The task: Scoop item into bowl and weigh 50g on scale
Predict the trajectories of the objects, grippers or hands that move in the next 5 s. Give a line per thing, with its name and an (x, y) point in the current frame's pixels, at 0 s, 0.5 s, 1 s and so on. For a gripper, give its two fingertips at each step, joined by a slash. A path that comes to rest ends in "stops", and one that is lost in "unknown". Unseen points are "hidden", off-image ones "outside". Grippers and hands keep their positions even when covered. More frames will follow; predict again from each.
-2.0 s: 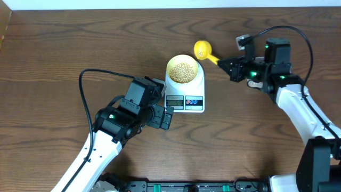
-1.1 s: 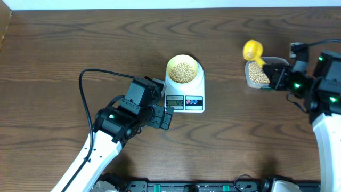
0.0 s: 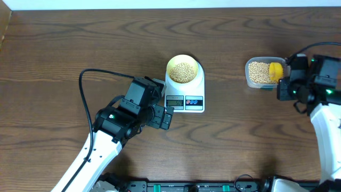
yellow measuring scoop: (277, 73) (264, 68) (259, 69) (263, 73) (271, 77) stops
robot's right gripper: (281, 83)/(281, 83) (268, 77)/(268, 77) (259, 82)/(259, 82) (255, 82)/(272, 82) (261, 76)/(289, 81) (270, 55)/(300, 62) (272, 85)/(305, 92) (264, 98)/(295, 104) stops

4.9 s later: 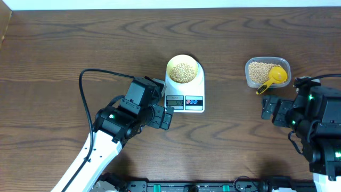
robot's right gripper: (263, 98)/(294, 104) (272, 102)/(306, 105) (263, 100)/(295, 101) (257, 106)/(288, 104) (251, 109)/(282, 105) (250, 109)/(281, 105) (253, 108)/(284, 105) stops

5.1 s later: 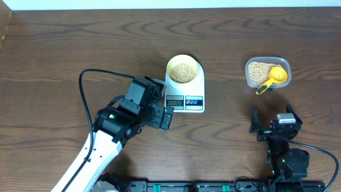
robot's left gripper: (147, 104)/(172, 113) (147, 104)/(172, 113) (147, 104)/(172, 113) (147, 104)/(172, 113) (147, 104)/(172, 113) (147, 104)/(172, 113) (147, 104)/(172, 113) (147, 102)/(172, 111) (112, 87)/(143, 90) (90, 83)/(121, 78) (82, 86)/(112, 80)

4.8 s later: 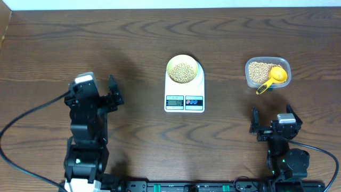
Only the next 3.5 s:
robot's left gripper: (81, 84)/(111, 77) (82, 94)/(111, 88) (83, 101)/(112, 96) (88, 105)/(116, 102) (94, 110)/(121, 107) (98, 109)/(125, 107) stops

